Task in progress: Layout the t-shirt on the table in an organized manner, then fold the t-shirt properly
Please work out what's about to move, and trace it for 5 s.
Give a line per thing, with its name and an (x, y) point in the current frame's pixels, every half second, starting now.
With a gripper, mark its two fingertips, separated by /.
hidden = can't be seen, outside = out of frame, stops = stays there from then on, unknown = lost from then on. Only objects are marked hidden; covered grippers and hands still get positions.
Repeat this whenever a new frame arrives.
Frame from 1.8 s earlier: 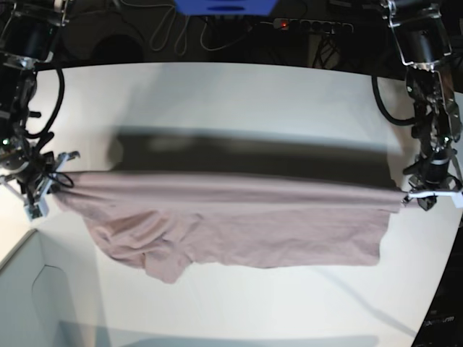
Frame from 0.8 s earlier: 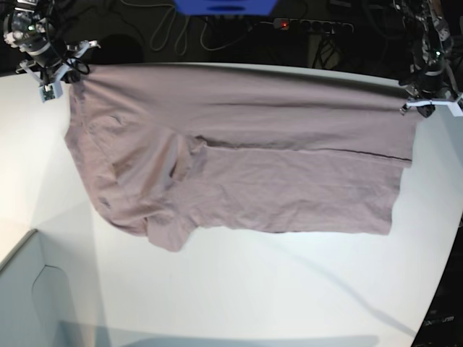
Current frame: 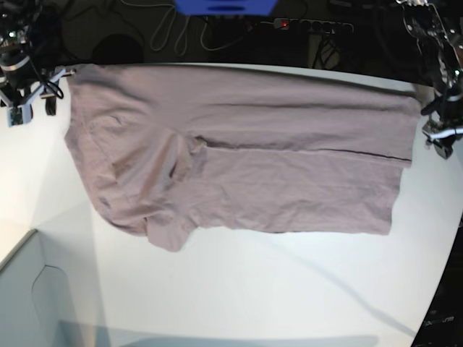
mauve t-shirt: (230, 150) (230, 150) (230, 150) (230, 150) (231, 150) (231, 150) (231, 151) (227, 151) (228, 136) (230, 123) (230, 122)
robot's left gripper: (455, 140)/(444, 155) (419, 212)/(406, 225) (407, 221)/(389, 229) (395, 206)/(378, 213) (388, 209)/(387, 209) (388, 208)/(387, 209) (388, 210)/(387, 210) (377, 217)/(376, 218) (389, 201)/(387, 201) (402, 158)/(401, 158) (410, 144)/(394, 152)
robot's right gripper: (54, 112)/(35, 114) (62, 161)/(42, 163) (72, 158)/(53, 161) (72, 164)/(52, 167) (108, 205)/(89, 208) (113, 207)/(96, 207) (104, 211)/(103, 211) (91, 200)/(90, 200) (84, 160)/(82, 160) (87, 130)/(85, 130) (93, 121)/(82, 123)

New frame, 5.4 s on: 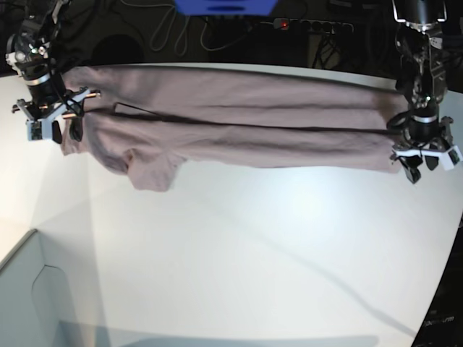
robot's left gripper: (428, 168)/(413, 179) (409, 179)/(396, 188) (399, 171)/(386, 178) (392, 174)/(391, 175) (397, 174)/(386, 180) (395, 179)/(389, 182) (392, 178)/(391, 179) (400, 182)/(399, 183) (413, 178)/(412, 178) stops
robot's right gripper: (79, 138)/(63, 140) (79, 139)/(62, 141) (79, 141)/(62, 143) (77, 154)/(60, 156) (77, 157)/(60, 158) (77, 157)/(60, 158) (79, 179)/(57, 180) (126, 191)/(105, 196) (125, 170)/(105, 177) (136, 185)/(116, 193) (143, 174)/(127, 181)

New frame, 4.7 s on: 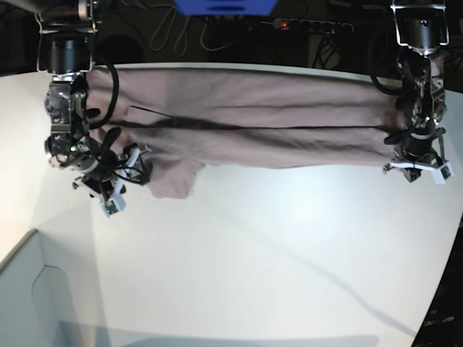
mauve t-shirt: (237, 123) (237, 123) (235, 131) (233, 139) (231, 145) (233, 133) (232, 127) stops
robot's left gripper: (412, 177)/(411, 178) (412, 177)/(411, 178) (415, 201)/(414, 202) (411, 230)/(410, 230) (411, 216)/(410, 217) (414, 195)/(413, 196) (416, 182)/(415, 183) (413, 164)/(412, 165) (413, 163)/(412, 163) (415, 152)/(406, 157) (420, 139)/(405, 150)
robot's right gripper: (145, 180)/(125, 188) (135, 178)/(134, 179) (97, 222)/(96, 223) (82, 244)/(81, 244) (99, 205)/(98, 205) (83, 163)/(82, 163) (100, 122)/(99, 123) (100, 113)/(99, 113) (102, 100)/(102, 100) stops

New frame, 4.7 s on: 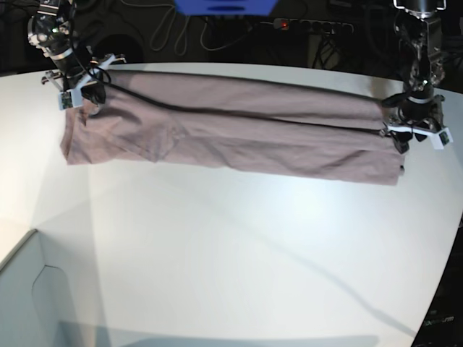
mauve t-shirt: (230, 124) (230, 124) (230, 124) (228, 124) (214, 124) (194, 122) (182, 120) (175, 119) stops
robot's left gripper: (418, 141)/(402, 151) (416, 135)/(401, 147) (414, 134)/(399, 145) (399, 145)/(397, 147) (346, 167)/(344, 168) (231, 140)/(228, 139) (190, 139)/(187, 138) (178, 125)/(172, 122) (204, 140)/(178, 123) (193, 120)/(169, 104) (172, 112)/(152, 91)
robot's right gripper: (102, 101)/(101, 101) (103, 101)/(102, 101) (103, 101)/(102, 101) (103, 102)/(102, 102) (103, 105)/(102, 105) (103, 105)/(103, 105) (103, 105)/(103, 105) (103, 105)/(103, 105) (101, 110)/(101, 110) (99, 114)/(99, 114) (95, 112)/(89, 113)

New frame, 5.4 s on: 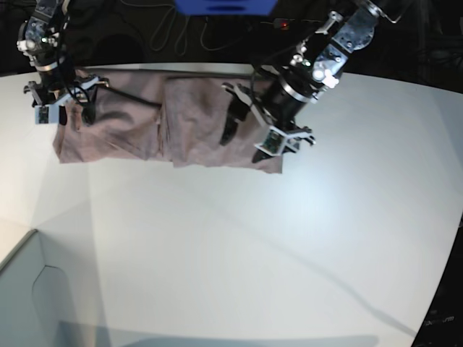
mauve t-shirt: (175, 119) (175, 119) (178, 120) (182, 120) (186, 121) (195, 122) (219, 123) (239, 121) (249, 120) stops
robot's left gripper: (254, 157)/(228, 142) (317, 180)/(289, 172) (318, 180)/(290, 172) (342, 183)/(314, 178) (354, 170)/(327, 167) (353, 159)/(326, 156) (352, 158)/(325, 154) (361, 139)/(336, 140) (321, 137)/(321, 137) (324, 130)/(324, 130) (376, 127)/(358, 132)
robot's right gripper: (90, 121)/(67, 122) (81, 123)/(59, 122) (83, 123)/(62, 122) (87, 126)/(68, 125) (89, 129)/(86, 129) (89, 151)/(86, 151) (195, 144)/(191, 146) (265, 123)/(262, 125) (298, 120)/(295, 123) (296, 129)/(294, 132) (298, 132)/(293, 139)

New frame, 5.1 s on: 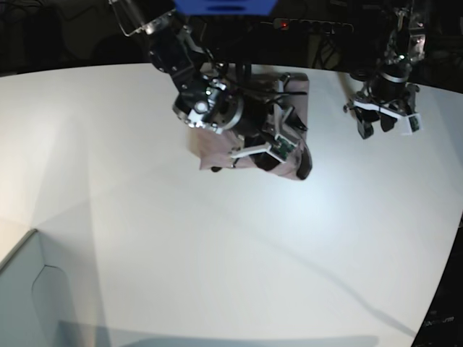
robot's left gripper: (384, 129)/(365, 135) (400, 130)/(383, 137) (409, 132)/(392, 140) (411, 135)/(394, 143) (413, 132)/(396, 140) (411, 136)/(393, 143) (407, 154)/(389, 161) (432, 160)/(414, 169) (440, 146)/(424, 155) (357, 130)/(328, 138) (322, 120)/(288, 129)
robot's right gripper: (302, 130)/(291, 145) (235, 149)/(222, 159) (268, 97)/(267, 98) (275, 117)/(274, 118) (285, 157)/(284, 158) (304, 159)/(304, 160) (228, 96)/(227, 97) (277, 76)/(276, 77) (268, 92)/(267, 93) (216, 110)/(215, 111) (197, 114)/(196, 115)

